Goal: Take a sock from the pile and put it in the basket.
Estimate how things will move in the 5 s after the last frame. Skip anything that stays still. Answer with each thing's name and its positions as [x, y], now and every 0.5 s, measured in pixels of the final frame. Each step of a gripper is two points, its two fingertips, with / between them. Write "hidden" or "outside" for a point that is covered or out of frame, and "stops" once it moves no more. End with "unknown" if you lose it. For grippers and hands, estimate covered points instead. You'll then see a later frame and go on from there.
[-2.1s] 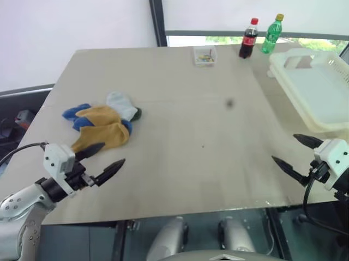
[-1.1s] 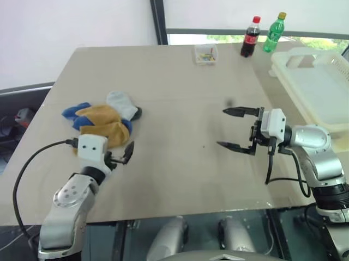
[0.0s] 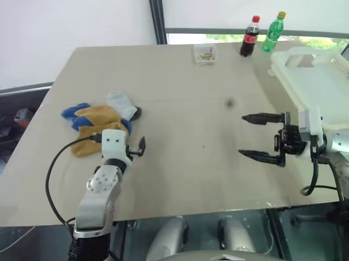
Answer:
mustard yellow sock: [100, 139] [107, 140] [124, 145] [172, 148] [212, 148] [212, 147] [212, 147] [212, 144] [190, 127] [158, 105] [192, 128]
left gripper: [111, 135]/[144, 136] [124, 136]/[145, 136] [147, 143]/[156, 144] [198, 146]/[200, 147] [221, 144]/[225, 147] [189, 135]/[199, 142] [184, 138]/[192, 145] [188, 139]/[190, 141] [175, 121]/[176, 122] [158, 95]/[160, 96] [195, 112]/[200, 117]
right gripper: [242, 117]/[238, 151] [249, 122]/[245, 156] [251, 124]/[246, 158] [257, 127]/[250, 161] [265, 128]/[253, 157] [260, 128]/[243, 149] [245, 137]/[231, 152] [238, 141]/[233, 146] [240, 139]/[234, 145] [254, 138]/[243, 151] [261, 138]/[248, 150]

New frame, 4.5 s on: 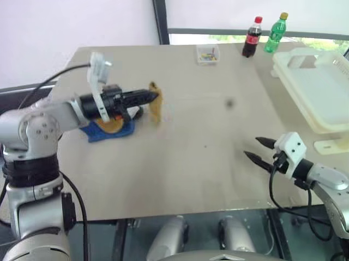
mustard yellow sock: [155, 103] [194, 130] [225, 150] [228, 148] [213, 153] [208, 150] [205, 148] stops
left gripper: [157, 93]/[159, 95] [198, 114]/[203, 119] [224, 121]/[231, 130] [207, 135]/[213, 145] [191, 154]/[193, 156] [154, 132]/[169, 133] [113, 118]/[140, 117] [105, 123]/[129, 126] [106, 125]/[125, 128] [114, 124]/[120, 125] [119, 119]/[122, 120]
right gripper: [255, 138]/[243, 151] [262, 138]/[248, 150] [261, 139]/[247, 150] [251, 146]/[242, 152] [232, 149]/[229, 152] [235, 133]/[227, 147] [236, 117]/[224, 141] [228, 114]/[219, 143] [225, 113]/[217, 143] stops

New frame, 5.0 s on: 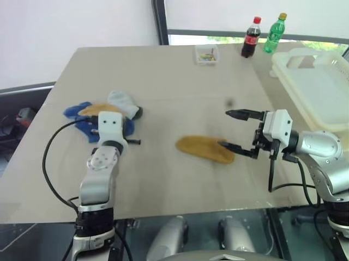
mustard yellow sock: [103, 115] [142, 113] [198, 112] [196, 112] [194, 112] [194, 111] [184, 107] [166, 98] [216, 114] [225, 116] [226, 112]
left gripper: [119, 119]/[122, 120] [165, 110]/[168, 111] [221, 113]/[222, 114] [196, 108]/[199, 110] [176, 105]/[179, 107] [174, 108]/[176, 110] [164, 102]/[165, 110] [147, 82]/[148, 84] [230, 125]/[231, 127] [238, 108]/[242, 110] [212, 88]/[220, 93]
right gripper: [225, 113]/[218, 142] [226, 109]/[216, 138] [236, 115]/[225, 140] [231, 111]/[220, 127] [228, 105]/[214, 119] [224, 111]/[213, 120] [232, 109]/[218, 124] [238, 113]/[223, 135] [251, 115]/[233, 135] [263, 111]/[241, 125] [252, 111]/[238, 117]

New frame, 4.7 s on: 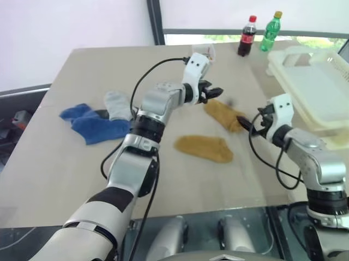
mustard yellow sock: [203, 148] [201, 148] [201, 148] [203, 148] [203, 148] [206, 149] [208, 150] [208, 150] [208, 151] [213, 151] [219, 152]
mustard yellow sock: [225, 115] [227, 109] [223, 115] [207, 138] [202, 144] [205, 148] [207, 149] [208, 149] [208, 150] [212, 149] [219, 150]
left gripper: [212, 84]/[224, 90] [212, 92]/[217, 95] [204, 108]/[205, 110] [184, 138]/[185, 140] [179, 147]/[182, 150] [171, 141]/[181, 149] [168, 132]/[178, 141] [170, 130]/[175, 135] [176, 133]/[177, 134] [198, 143]/[199, 145] [221, 146]/[222, 148]
right gripper: [258, 109]/[236, 116] [248, 113]/[239, 117] [240, 122]/[237, 124] [232, 139]/[229, 141] [228, 146]/[226, 149] [235, 143]/[228, 152] [234, 142]/[226, 152] [227, 146]/[222, 152] [221, 149]/[219, 152] [221, 148]/[220, 151] [225, 149]/[224, 151]

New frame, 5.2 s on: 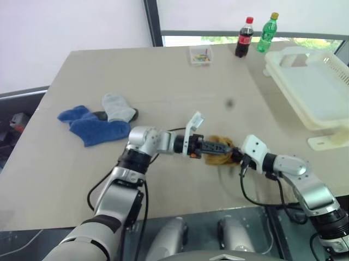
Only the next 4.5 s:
mustard yellow sock: [222, 152] [235, 155] [233, 154] [236, 155] [237, 157] [237, 152] [281, 98] [321, 84] [319, 92] [318, 95]
mustard yellow sock: [221, 150] [234, 153] [232, 151] [235, 153] [236, 155] [237, 151] [281, 96] [321, 83] [318, 90] [317, 93]
left gripper: [231, 148]/[232, 150] [250, 148]/[251, 150] [223, 144]/[230, 152] [208, 139]/[214, 154] [204, 139]/[209, 156] [204, 136]/[210, 154] [212, 123]/[219, 141] [216, 116]/[225, 133] [209, 115]/[219, 130] [201, 111]/[213, 126]
right gripper: [227, 149]/[226, 152] [240, 156]/[239, 158] [259, 138]/[244, 155] [252, 134]/[238, 148] [241, 146]/[232, 154] [233, 148]/[230, 151] [279, 93]/[277, 95] [323, 78]/[319, 81] [331, 82]/[319, 83] [338, 78]/[322, 75]

